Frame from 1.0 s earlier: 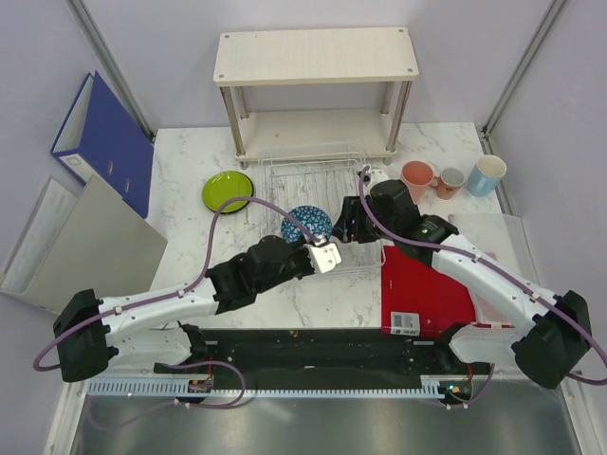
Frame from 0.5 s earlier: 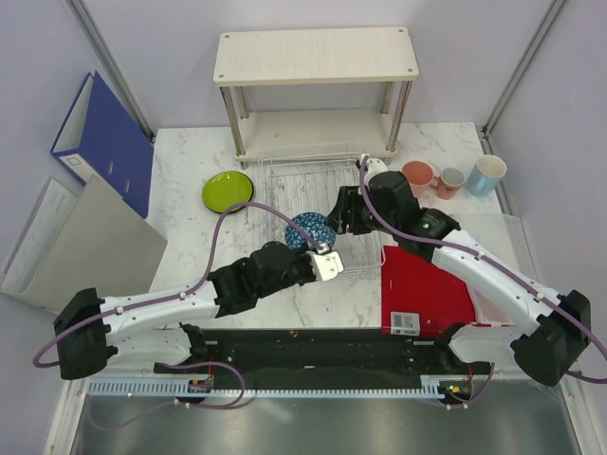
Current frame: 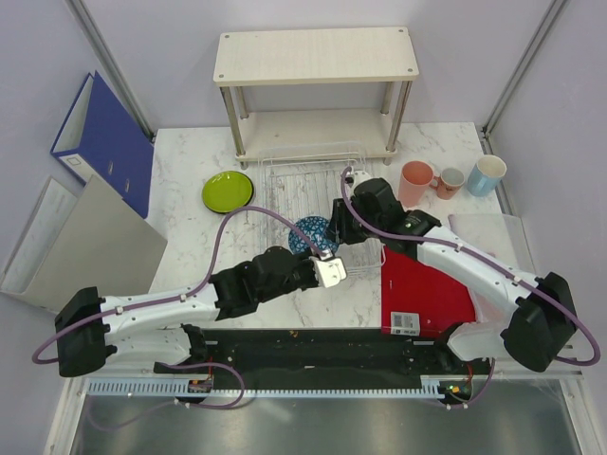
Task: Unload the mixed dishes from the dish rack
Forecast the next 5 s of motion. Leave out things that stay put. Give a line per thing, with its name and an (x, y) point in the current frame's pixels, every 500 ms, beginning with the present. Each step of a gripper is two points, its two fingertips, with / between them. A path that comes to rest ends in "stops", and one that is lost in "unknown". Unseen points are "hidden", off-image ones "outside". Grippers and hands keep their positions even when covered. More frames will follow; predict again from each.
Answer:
blue patterned bowl: (313, 237) (322, 232) (334, 223) (338, 226) (329, 225) (312, 218) (279, 214) (238, 213) (233, 234) (238, 236) (238, 229)
robot's left gripper: (332, 257)/(332, 257) (327, 237)/(338, 259) (312, 210)/(342, 230) (282, 218)/(310, 213) (291, 228)/(312, 222) (301, 233)/(308, 231) (267, 224)/(274, 222) (216, 228)/(222, 224) (229, 250)/(233, 246) (234, 255)/(238, 250) (234, 246)/(238, 241)
robot's right gripper: (326, 235)/(336, 233) (338, 232)/(338, 232) (354, 220)/(354, 220) (358, 219)/(358, 219) (346, 221)/(346, 221) (325, 214)/(325, 214) (312, 220)/(341, 213) (329, 220)/(358, 214) (335, 226)/(364, 219) (335, 228)/(364, 221) (333, 231)/(361, 224)

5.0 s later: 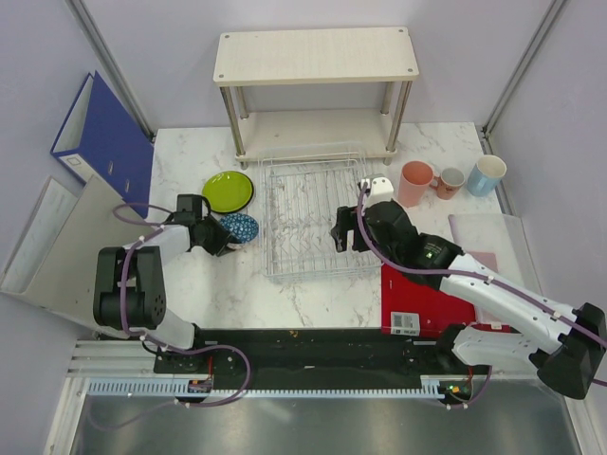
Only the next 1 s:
robot's left gripper: (234, 247)/(238, 242) (223, 258)/(238, 240) (211, 254)/(231, 233)

